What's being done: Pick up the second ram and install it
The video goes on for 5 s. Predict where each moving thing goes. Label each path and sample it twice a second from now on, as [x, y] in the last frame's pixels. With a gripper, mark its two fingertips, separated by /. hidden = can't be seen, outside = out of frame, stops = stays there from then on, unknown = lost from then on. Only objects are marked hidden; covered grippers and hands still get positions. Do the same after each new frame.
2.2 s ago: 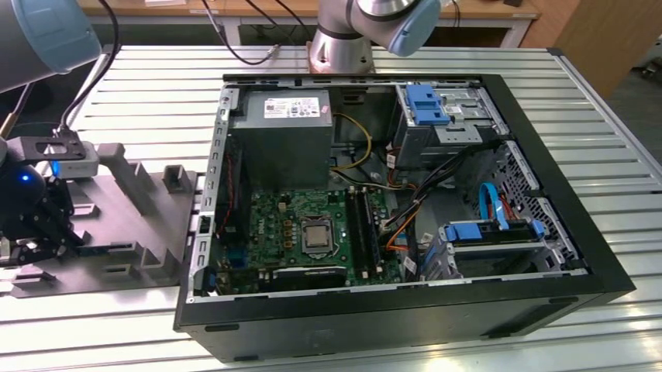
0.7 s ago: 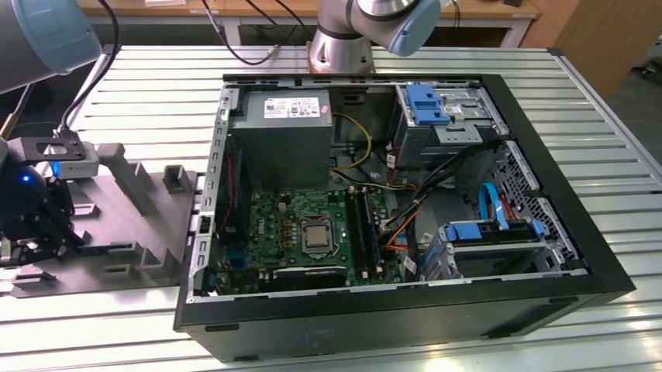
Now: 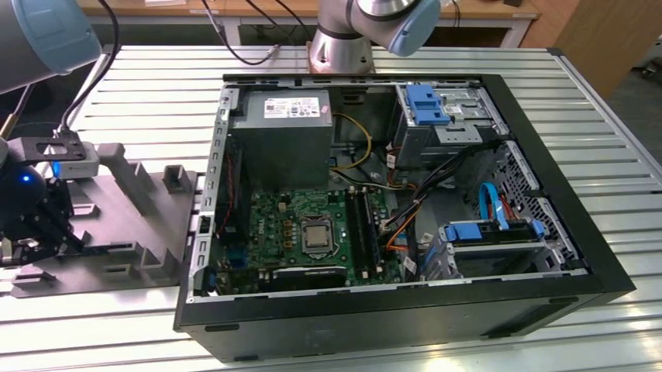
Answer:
blue RAM stick: [82, 251] [82, 251] [82, 251] [82, 251] [81, 251] [81, 250] [81, 250] [79, 249] [77, 247] [71, 243] [63, 235]
gripper: [81, 256]/[80, 258] [81, 257]/[80, 258] [81, 257]/[81, 258] [81, 257]/[81, 258] [81, 257]/[81, 258] [80, 256]/[79, 257] [79, 256]/[79, 257] [79, 256]/[79, 257] [77, 254]/[77, 255] [70, 249]/[70, 250] [61, 242]/[61, 243]

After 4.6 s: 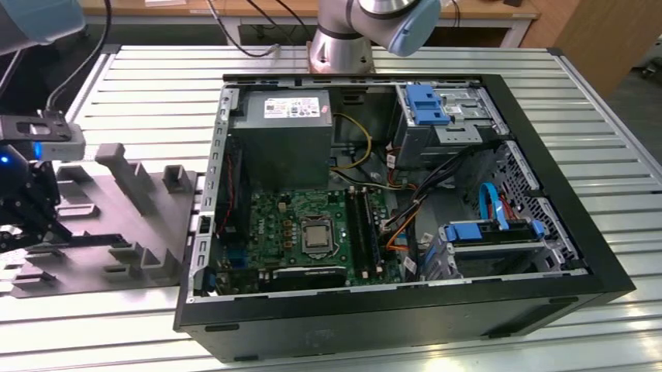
blue RAM stick: [70, 242] [62, 233] [53, 224] [44, 216] [33, 206] [21, 194] [12, 181] [4, 167] [2, 159] stops
gripper: [69, 248]/[68, 249] [59, 241]/[59, 242] [48, 232]/[48, 233] [36, 223]/[36, 224] [23, 213]/[23, 214] [8, 202]/[8, 203] outside outside outside outside outside

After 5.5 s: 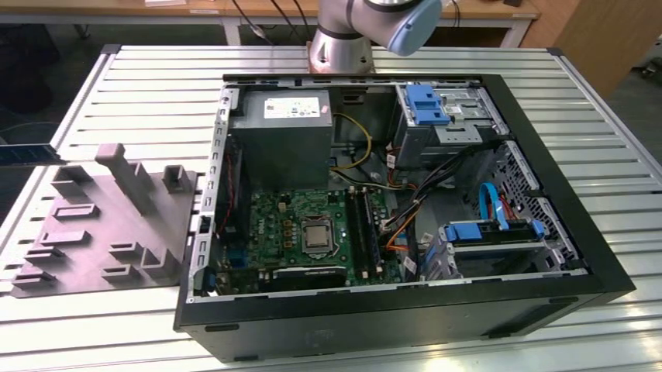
blue RAM stick: [4, 156] [14, 156] [35, 155] [57, 155] [80, 155] [103, 154] [126, 153] [148, 153] [170, 152] [193, 151] [211, 150]
gripper: outside outside [19, 164]/[19, 165] [45, 162]/[44, 164] [70, 161]/[69, 163] [94, 160]/[94, 162] [118, 159]/[118, 161] [141, 158]/[141, 160] [164, 157]/[164, 159] [187, 156]/[186, 157] [209, 155]/[209, 156]

